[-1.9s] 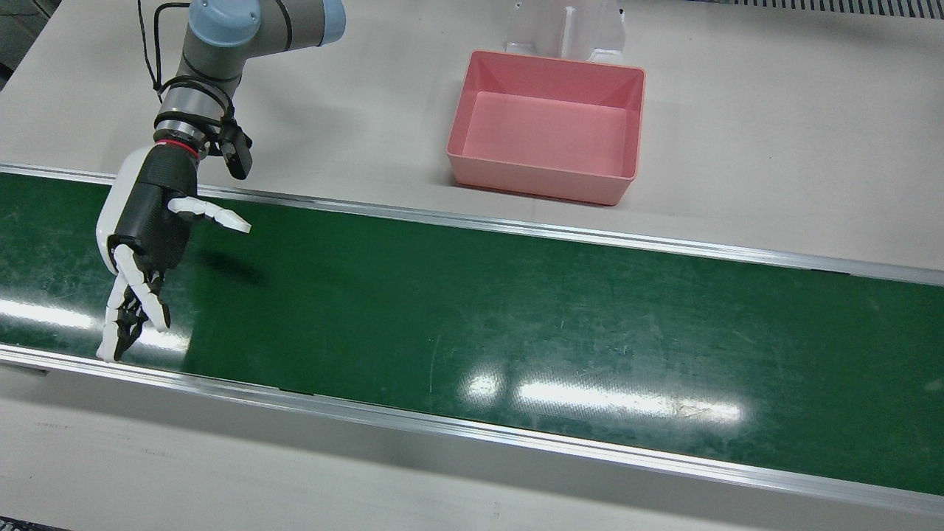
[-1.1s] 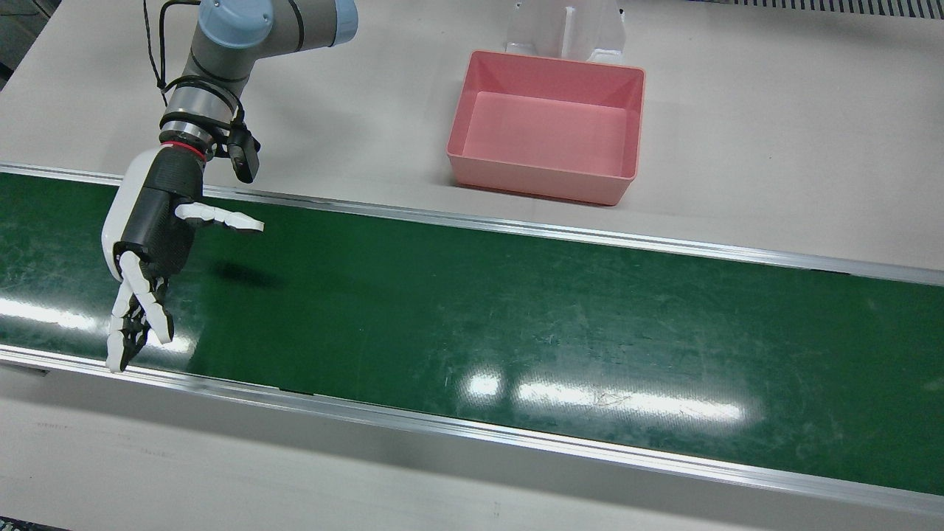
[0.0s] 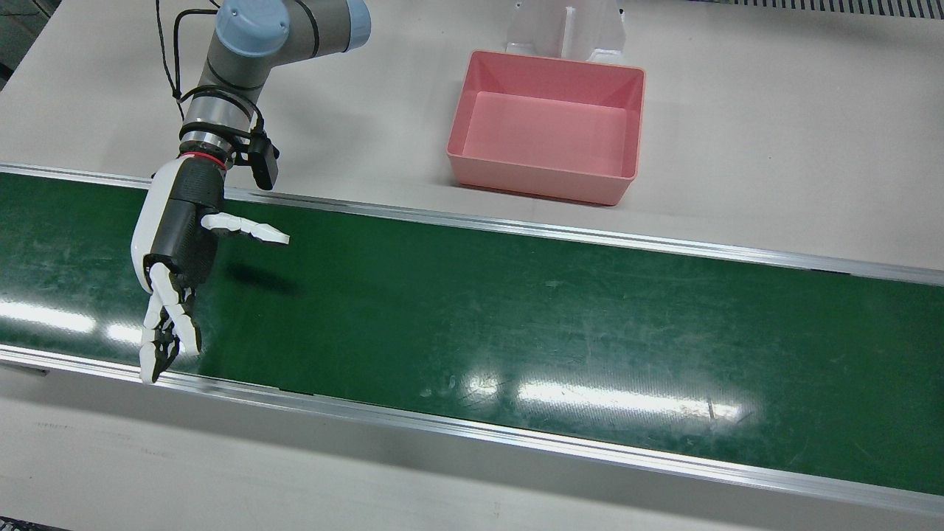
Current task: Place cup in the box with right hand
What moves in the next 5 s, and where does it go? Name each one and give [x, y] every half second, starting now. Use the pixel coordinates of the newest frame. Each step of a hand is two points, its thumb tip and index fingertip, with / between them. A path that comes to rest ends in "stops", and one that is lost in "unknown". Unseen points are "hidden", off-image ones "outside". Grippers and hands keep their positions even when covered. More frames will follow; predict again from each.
light blue plastic cup: hidden hidden [900, 370] [841, 361] [774, 351] [716, 342] [659, 333] [610, 326] [561, 319] [479, 308] [404, 299]
five-fingered robot hand: [288, 239]/[195, 353] [294, 241]/[207, 353] [300, 243]/[220, 353] [302, 243]/[223, 352] [302, 242]/[226, 351] [308, 242]/[230, 351] [314, 241]/[236, 351] [324, 237]/[247, 350] [334, 232]/[258, 348] [337, 232]/[265, 346] [338, 234]/[270, 343]

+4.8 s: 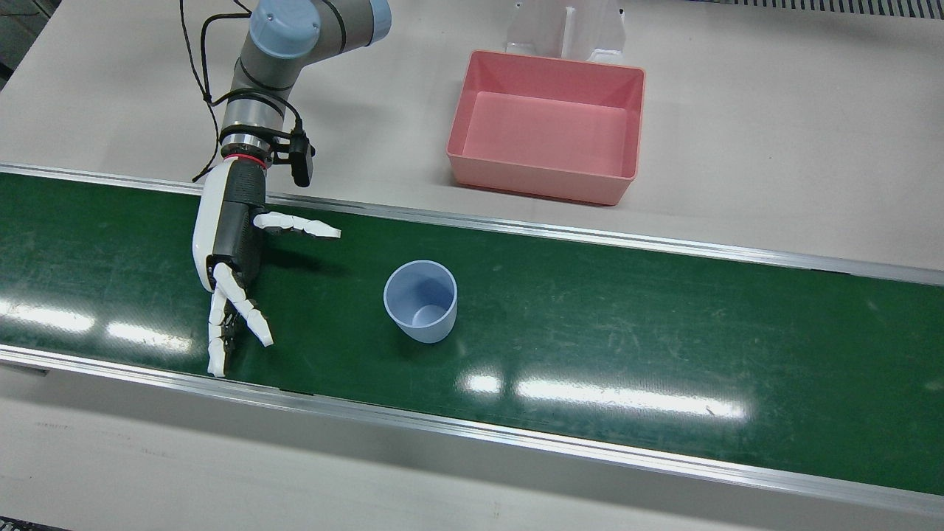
light blue plastic cup: [422, 301] [363, 293] [304, 286] [276, 277] [253, 267] [364, 147] [472, 39] [520, 81] [567, 123] [598, 148] [603, 150]
five-fingered robot hand: [339, 233]/[270, 344] [336, 237]/[269, 343] [332, 240]/[269, 342] [318, 248]/[267, 340] [301, 256]/[265, 338] [400, 134]/[390, 205] [492, 20]/[507, 81] [490, 12]/[518, 75] [488, 4]/[528, 69] [420, 0]/[459, 77] [311, 42]/[302, 144]

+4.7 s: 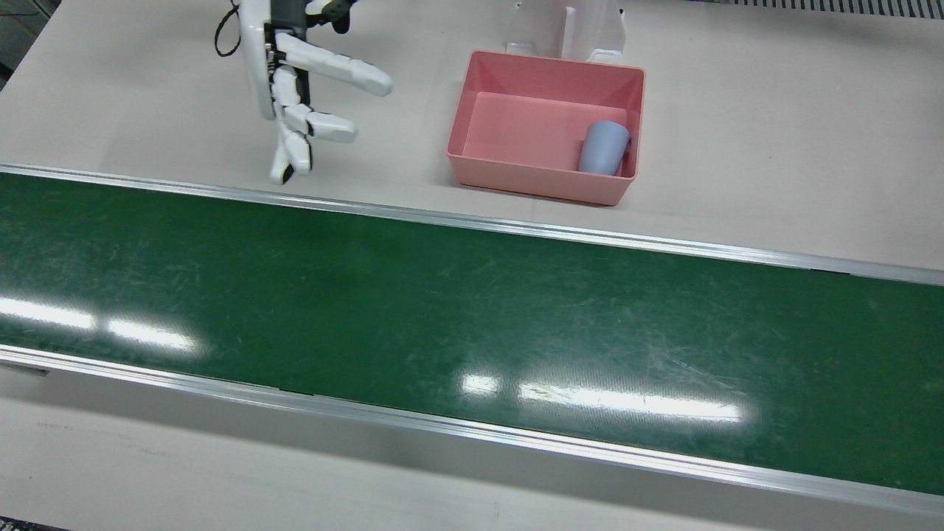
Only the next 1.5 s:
five-fingered robot hand: [358, 0]/[389, 87] [271, 77]/[229, 192] outside outside

